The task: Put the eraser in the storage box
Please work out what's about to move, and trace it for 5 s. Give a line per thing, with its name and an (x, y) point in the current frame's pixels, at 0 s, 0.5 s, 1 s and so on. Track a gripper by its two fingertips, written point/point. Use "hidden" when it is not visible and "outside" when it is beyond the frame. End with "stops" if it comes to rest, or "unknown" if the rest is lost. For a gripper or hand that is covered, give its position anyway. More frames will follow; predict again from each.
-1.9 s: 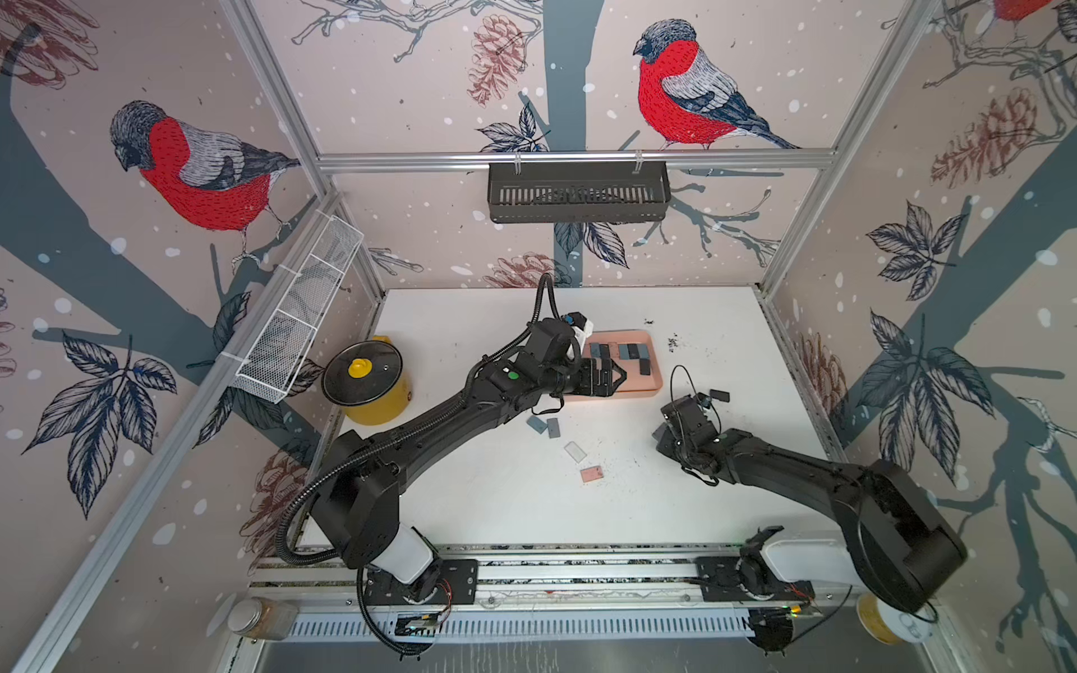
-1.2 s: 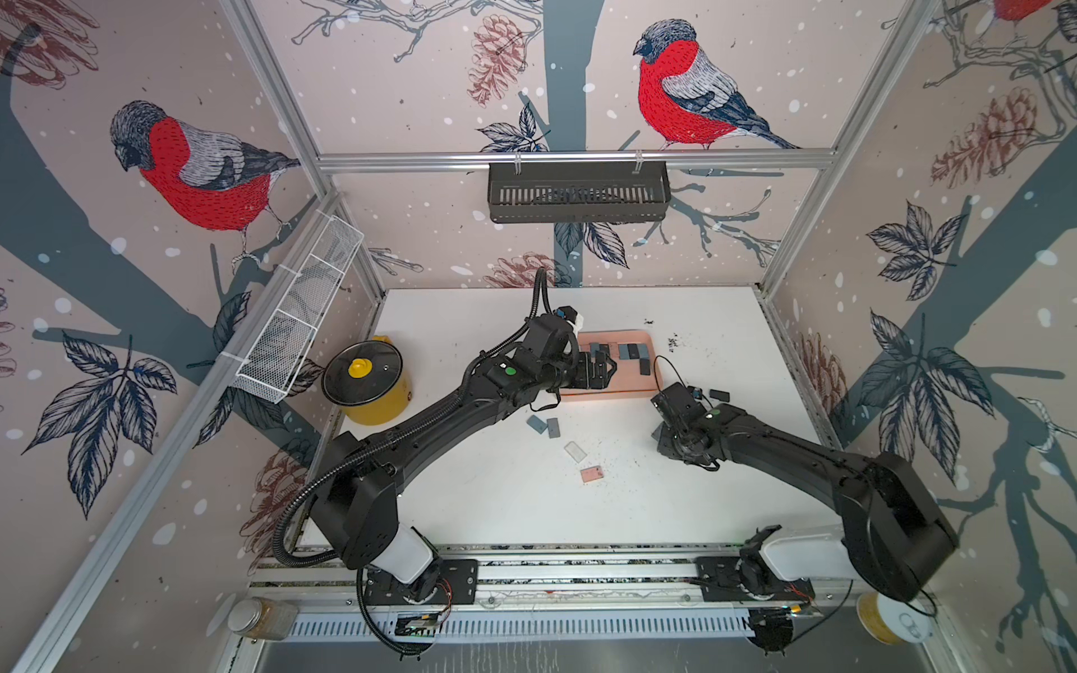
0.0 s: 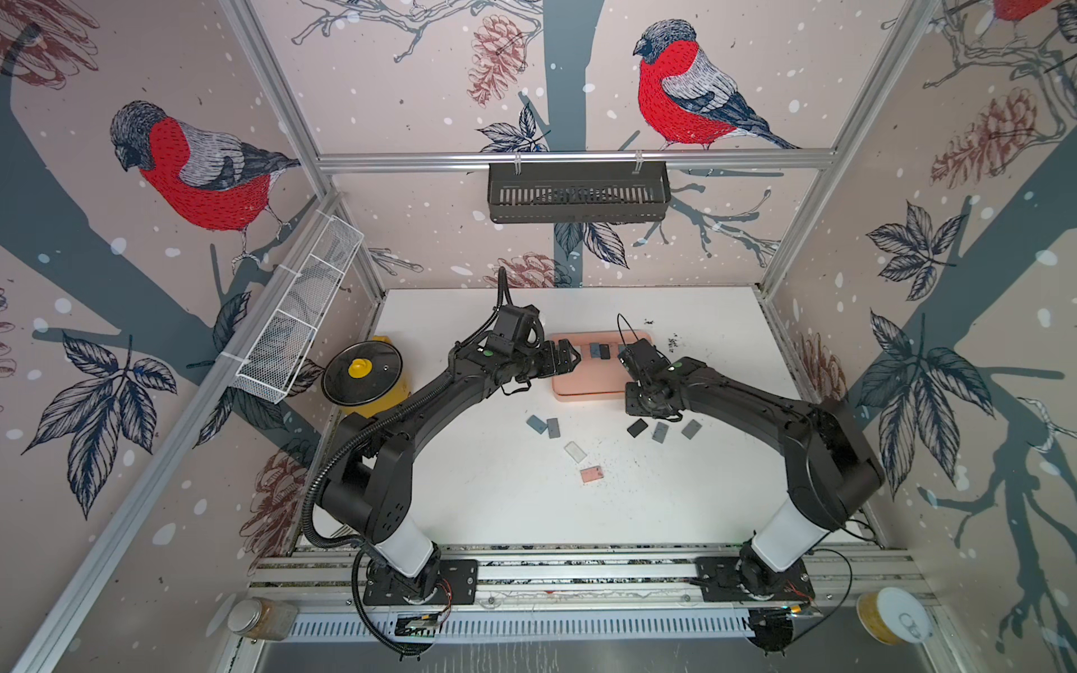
black eraser: (638, 427) hidden hidden hidden hidden hidden (636, 422) hidden hidden (634, 367) (633, 367)
right gripper: (628, 412)/(643, 414) (619, 442)/(636, 442) (619, 431)/(636, 434) (616, 432)/(633, 435) (615, 433)/(632, 436) (621, 434)/(635, 436) (625, 423)/(639, 425) (630, 382)/(643, 383) (627, 364)/(641, 367) stops

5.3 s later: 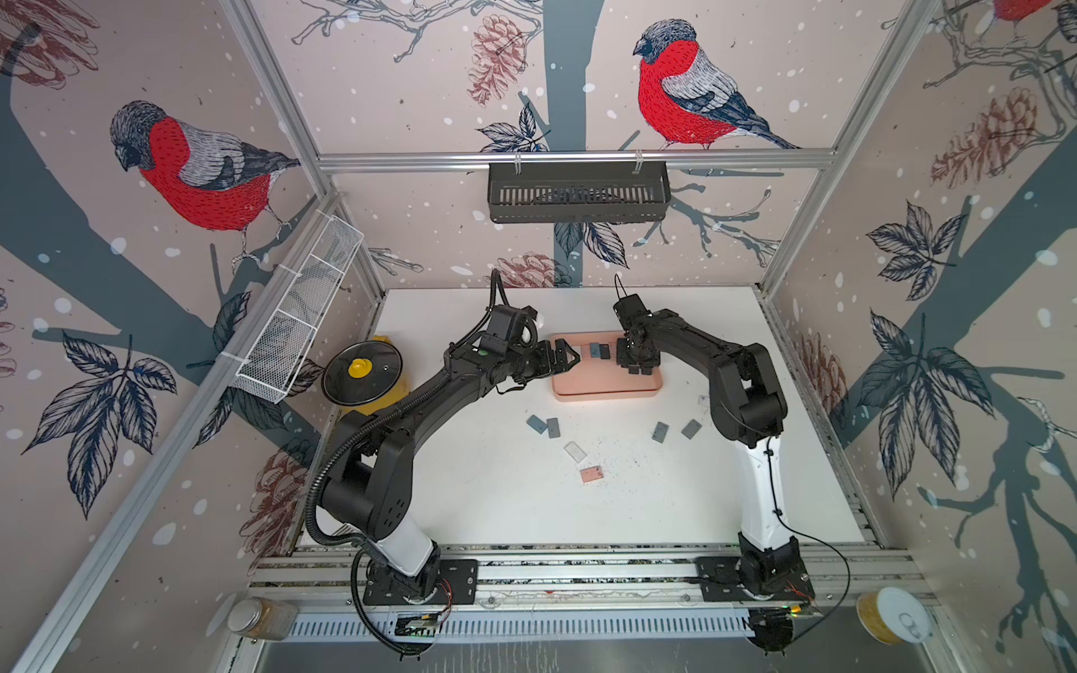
left gripper: (579, 353)/(569, 368) (577, 353)/(567, 368) (570, 343)/(564, 360) (544, 340)/(544, 360) (523, 352)/(526, 373) (532, 376)/(539, 396) (549, 397)/(549, 417) (564, 395)/(552, 414) (569, 397)/(553, 410) (566, 410)/(548, 415) (562, 416)/(542, 419)
right gripper: (624, 365)/(640, 367) (618, 358)/(640, 360) (619, 350)/(619, 330) (653, 342)/(657, 319) (661, 354)/(666, 330) (615, 386)/(610, 360) (612, 403)/(607, 378) (625, 400)/(622, 374) stops

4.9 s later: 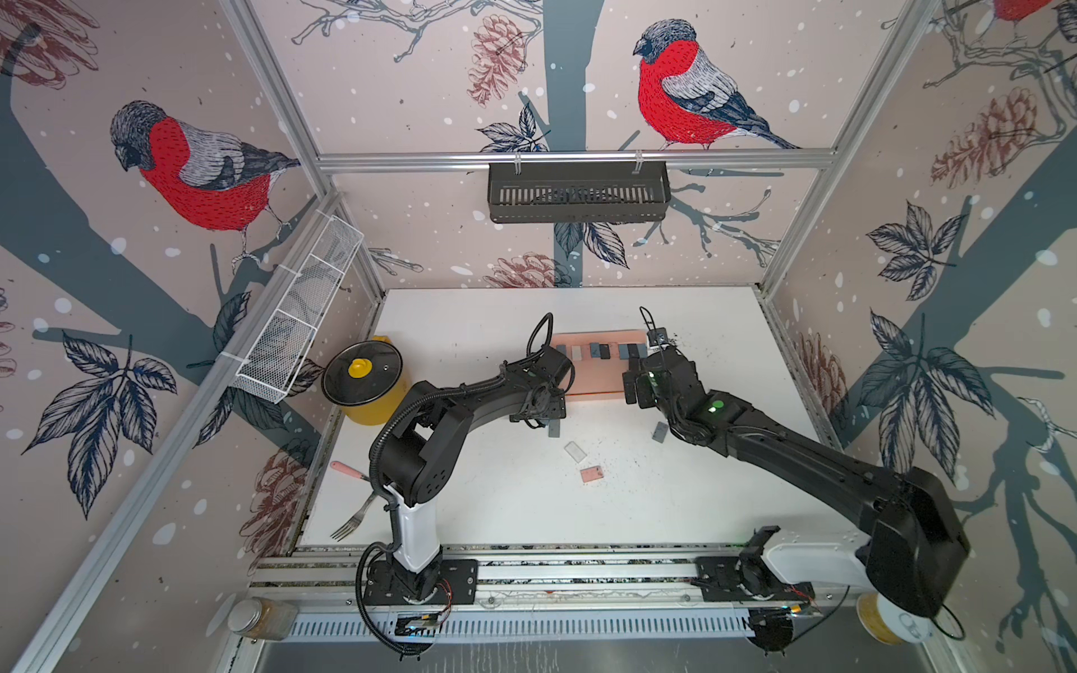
left gripper: (562, 416)/(542, 419) (560, 419)/(540, 421) (556, 423)/(539, 423) (553, 425)/(537, 425) (556, 417)/(541, 417) (562, 402)/(549, 404) (606, 367)/(594, 370) (626, 363)/(614, 367) (636, 368)/(623, 372) stops
right gripper: (626, 402)/(624, 375) (628, 402)/(626, 375) (628, 402)/(626, 375) (629, 402)/(627, 375) (633, 398)/(631, 371) (638, 392)/(636, 365) (661, 379)/(665, 352) (666, 380)/(671, 353) stops

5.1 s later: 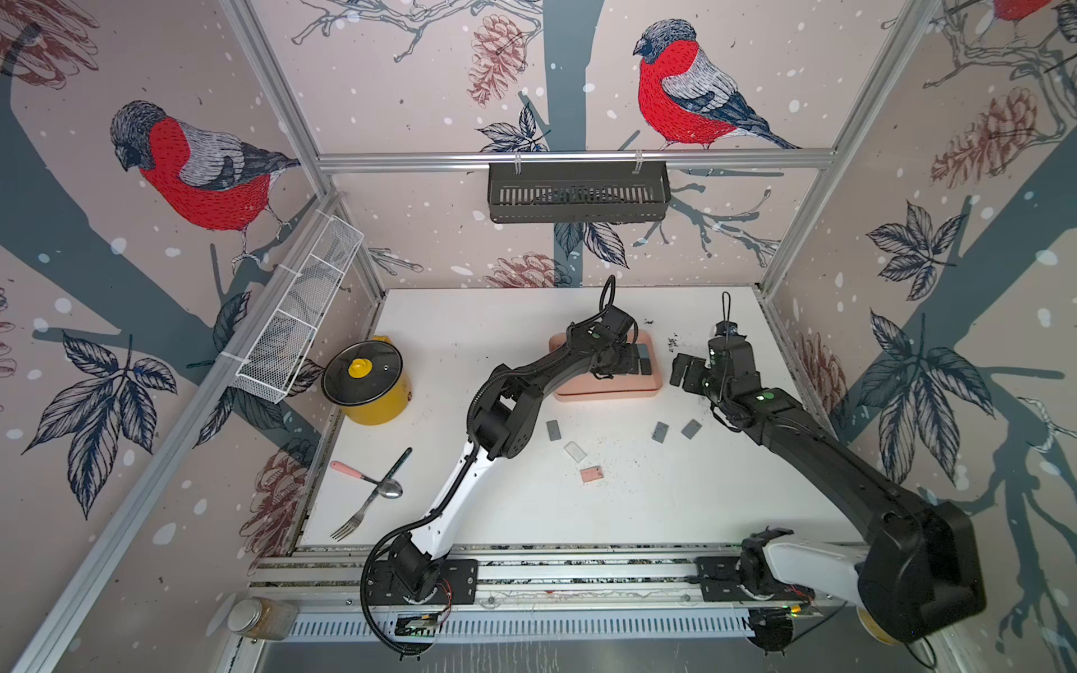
left gripper: (636, 368)/(623, 372) (638, 368)/(623, 372) (638, 367)/(621, 372) (637, 361)/(622, 369) (636, 352)/(624, 365) (617, 350)/(613, 370) (577, 367)/(576, 387) (553, 384)/(555, 407) (562, 394)/(558, 417) (577, 397)/(569, 421) (581, 397)/(572, 421)
right gripper: (671, 382)/(678, 355) (671, 382)/(678, 355) (671, 382)/(680, 355) (671, 387)/(677, 360) (668, 395)/(673, 368) (651, 413)/(654, 386) (639, 437)/(640, 409) (640, 445)/(643, 421) (642, 444)/(647, 425) stops

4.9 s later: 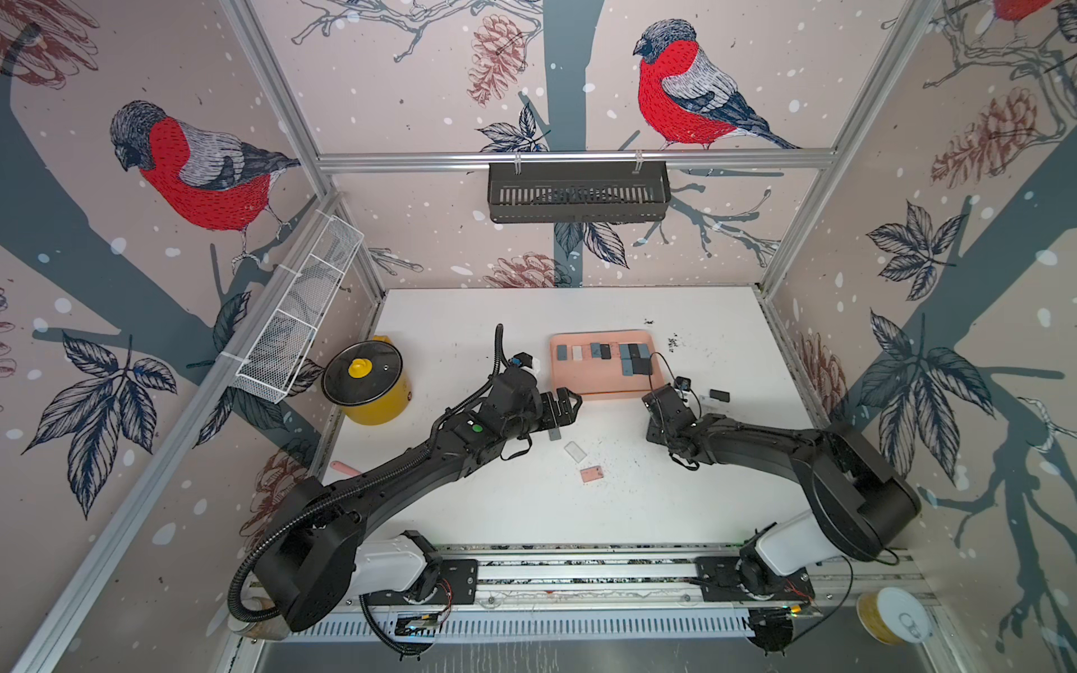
right gripper: (648, 439)/(653, 426) (646, 438)/(651, 425) (640, 427)/(645, 413) (624, 389)/(629, 376) (604, 370)/(607, 356) (597, 368)/(599, 355) stops

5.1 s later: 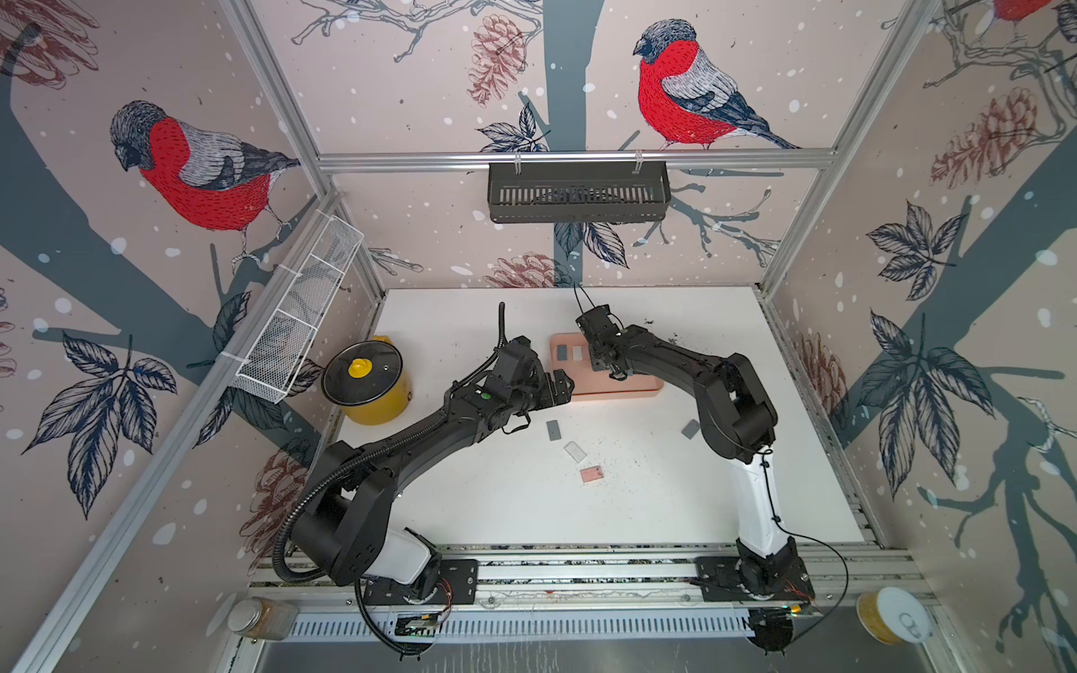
left gripper: (572, 380)/(569, 400) (568, 373)/(567, 393) (566, 390)/(568, 410) (576, 411)/(574, 428) (573, 421)/(557, 432) (570, 429)/(545, 434) (568, 430)/(544, 433) (565, 433)/(545, 438) stops
right gripper: (594, 368)/(592, 352) (620, 353)/(620, 332) (650, 362)/(653, 338) (642, 385)/(644, 359) (638, 386)/(639, 359) (637, 384)/(637, 357) (640, 380)/(640, 353) (640, 382)/(640, 355) (640, 388)/(640, 361) stops

